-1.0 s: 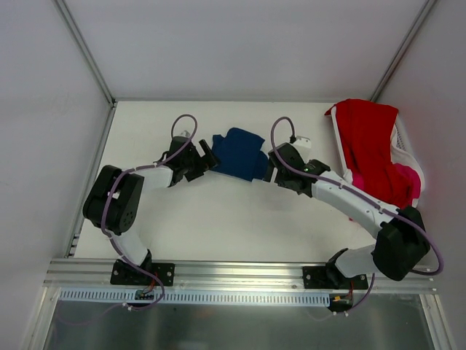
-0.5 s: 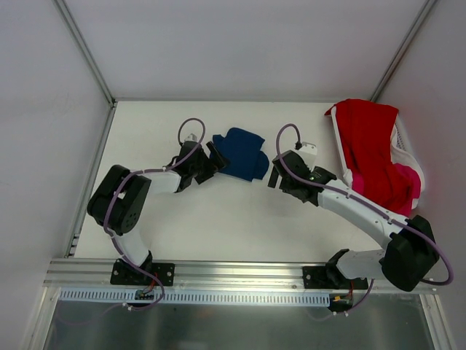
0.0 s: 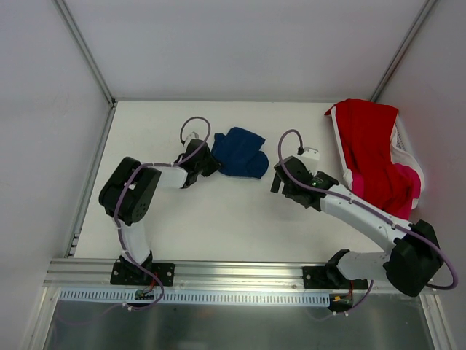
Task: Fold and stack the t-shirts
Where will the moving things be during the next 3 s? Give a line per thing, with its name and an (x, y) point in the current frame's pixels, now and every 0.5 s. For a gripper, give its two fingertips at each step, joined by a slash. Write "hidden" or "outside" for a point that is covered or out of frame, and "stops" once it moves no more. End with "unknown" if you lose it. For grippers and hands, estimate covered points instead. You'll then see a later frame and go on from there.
folded blue t-shirt: (240, 153) (207, 138) (175, 124) (145, 121) (134, 121) (130, 122) (130, 122)
robot's left gripper: (221, 165)/(221, 165) (193, 138)/(193, 138) (156, 133)/(156, 133) (129, 130)/(129, 130) (110, 138)/(114, 129) (105, 127)/(112, 106) (148, 118)/(160, 102)
robot's right gripper: (279, 185)/(304, 192) (284, 188)/(309, 195) (285, 188)/(310, 195) (287, 193)/(312, 199) (288, 196)/(313, 201) (290, 206)/(315, 210) (286, 202)/(311, 205)

